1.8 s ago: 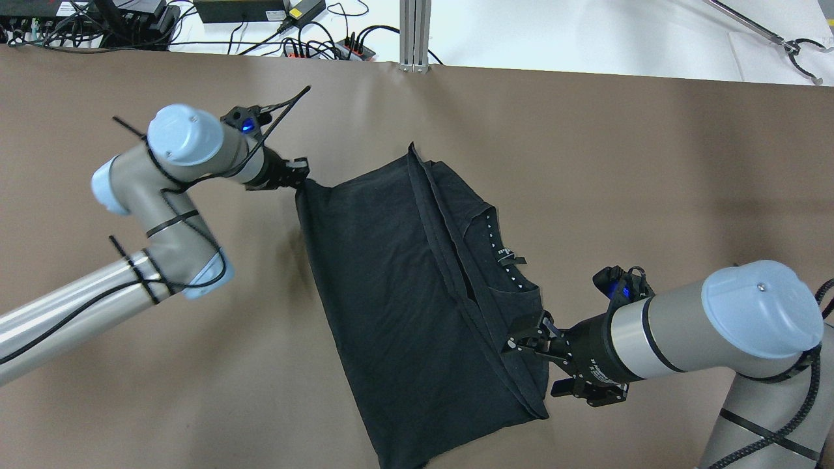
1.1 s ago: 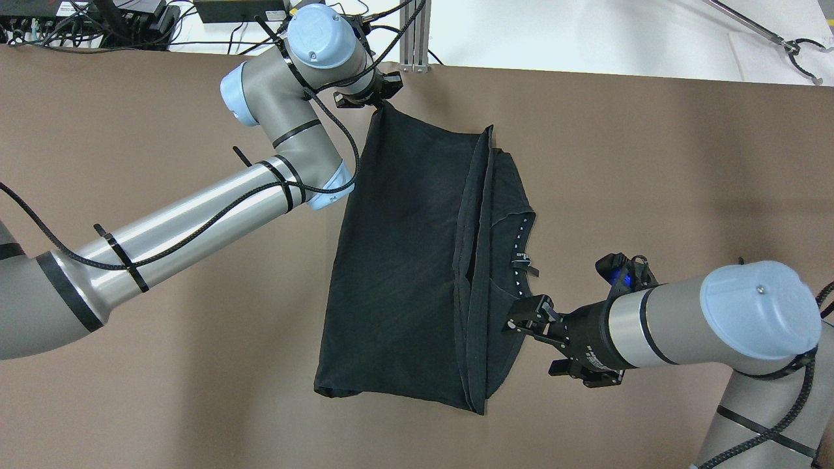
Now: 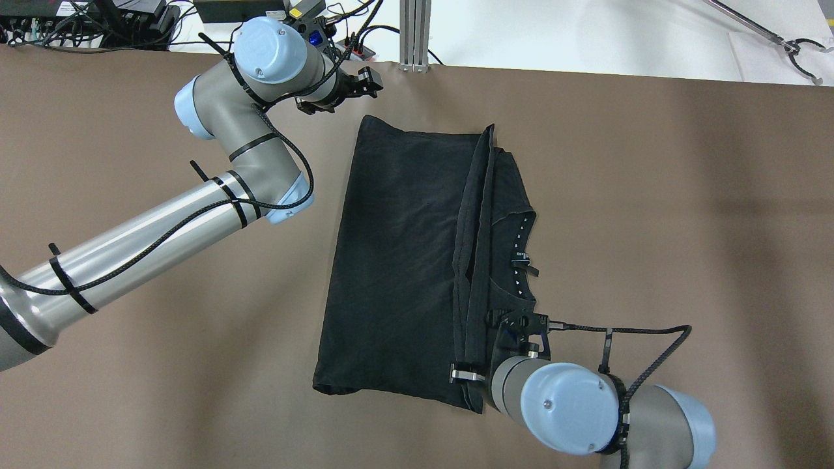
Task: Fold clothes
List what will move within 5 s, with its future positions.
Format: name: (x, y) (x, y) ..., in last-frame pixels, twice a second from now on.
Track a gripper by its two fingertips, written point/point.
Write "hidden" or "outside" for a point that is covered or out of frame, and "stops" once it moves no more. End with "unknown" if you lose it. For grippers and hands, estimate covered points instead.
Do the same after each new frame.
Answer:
black t-shirt: (420, 264) (420, 264) (420, 265) (423, 270) (426, 275) (429, 279) stops
robot's left gripper: (334, 108)/(373, 94) (325, 116)/(363, 102) (318, 117)/(356, 104) (316, 119)/(354, 105) (319, 123)/(358, 109) (327, 129)/(365, 115) (326, 130)/(364, 116) (325, 130)/(363, 116) (323, 131)/(361, 117) (320, 133)/(358, 120) (314, 137)/(352, 123)
robot's right gripper: (464, 369)/(497, 374) (455, 393)/(484, 391) (457, 391)/(482, 387) (462, 389)/(481, 385) (492, 377)/(492, 377) (511, 409)/(514, 408) (491, 398)/(533, 387) (475, 361)/(522, 350) (480, 356)/(525, 343) (488, 343)/(532, 328) (538, 344)/(581, 324)

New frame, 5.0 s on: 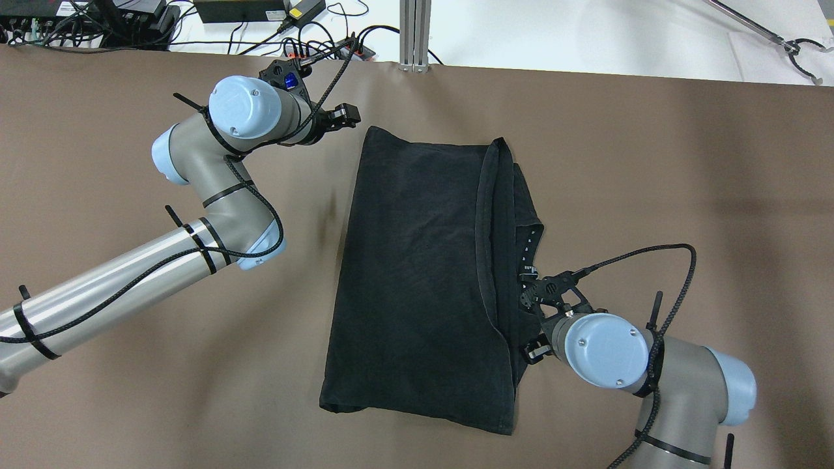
robot's left gripper: (314, 137)/(352, 123) (314, 137)/(352, 123) (303, 140)/(341, 127) stops
robot's right gripper: (538, 344)/(581, 324) (518, 317)/(562, 298) (478, 284)/(522, 270) (473, 281)/(516, 268) (486, 279)/(528, 266) (536, 282)/(576, 265) (511, 252)/(554, 235) (473, 223)/(514, 213) (485, 223)/(525, 213) (514, 218)/(554, 204) (533, 216)/(573, 201)

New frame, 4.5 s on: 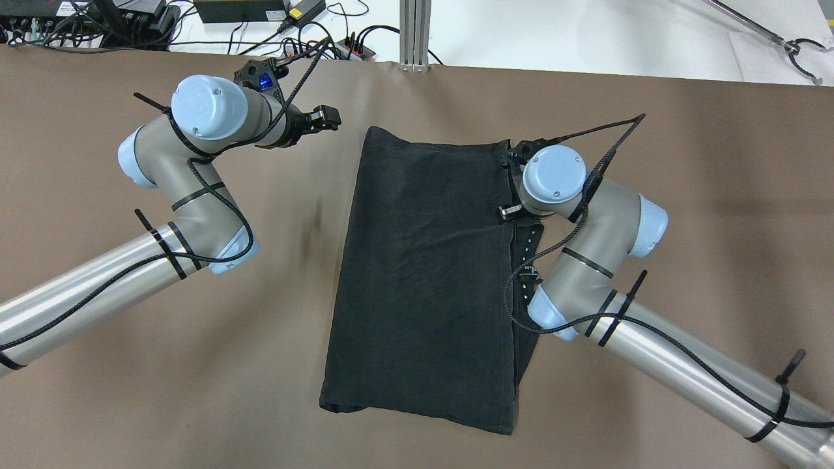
robot's right gripper: (516, 217)/(556, 203) (532, 216)/(572, 201) (479, 251)/(523, 268) (484, 342)/(512, 377) (492, 378)/(517, 411) (492, 382)/(514, 412) (497, 391)/(506, 404) (498, 397)/(499, 397) (501, 396)/(501, 397) (499, 392)/(508, 405) (495, 389)/(512, 411)

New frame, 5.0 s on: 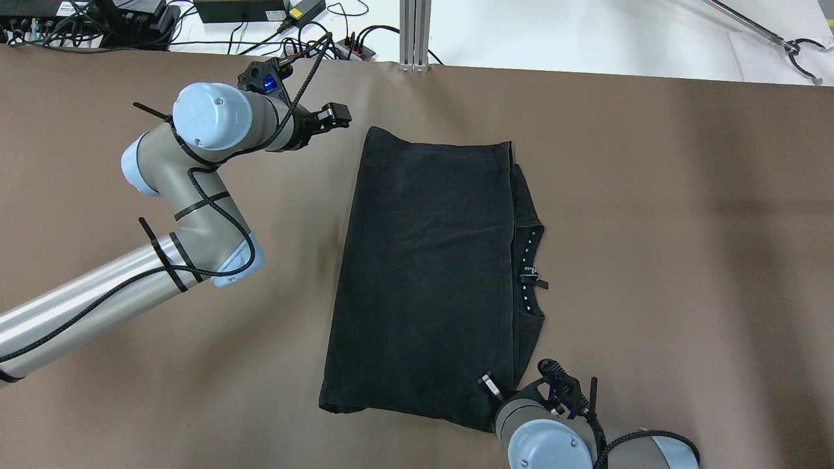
black t-shirt: (430, 281) (430, 281) (430, 281) (430, 281) (430, 281) (430, 281) (430, 281) (430, 281) (432, 286) (437, 289) (447, 258)
robot's left gripper: (308, 140)/(345, 123) (309, 143)/(346, 125) (308, 147)/(345, 129) (327, 170)/(361, 145) (317, 305)/(348, 279) (308, 387)/(333, 367) (318, 396)/(335, 384) (329, 406)/(342, 396) (337, 402)/(338, 401) (337, 405)/(338, 404) (365, 286)/(367, 284)
robot's right gripper: (495, 389)/(512, 411) (495, 392)/(508, 408) (497, 394)/(498, 396) (498, 390)/(499, 392) (501, 393)/(502, 395) (501, 393)/(503, 395) (501, 394)/(503, 396) (502, 393)/(503, 395) (503, 393)/(505, 395) (515, 389)/(516, 391) (515, 291)/(516, 294)

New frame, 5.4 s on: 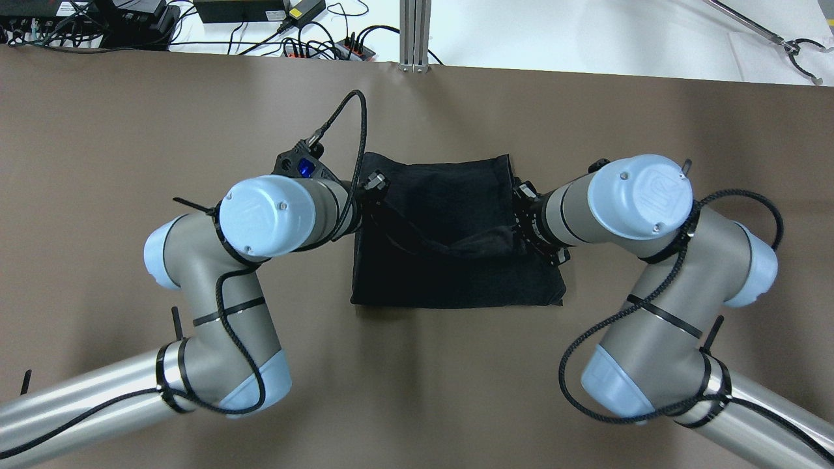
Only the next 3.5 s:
black t-shirt: (453, 236) (452, 224) (456, 210) stops
robot's left gripper: (375, 203)/(377, 202) (373, 154)/(375, 152) (362, 138)/(382, 119) (353, 132)/(384, 103) (237, 119)/(280, 109) (41, 88)/(94, 101) outside outside
robot's right gripper: (519, 229)/(520, 231) (512, 173)/(513, 174) (506, 117)/(525, 138) (523, 109)/(555, 137) (632, 119)/(675, 130) (777, 123)/(829, 113) outside outside

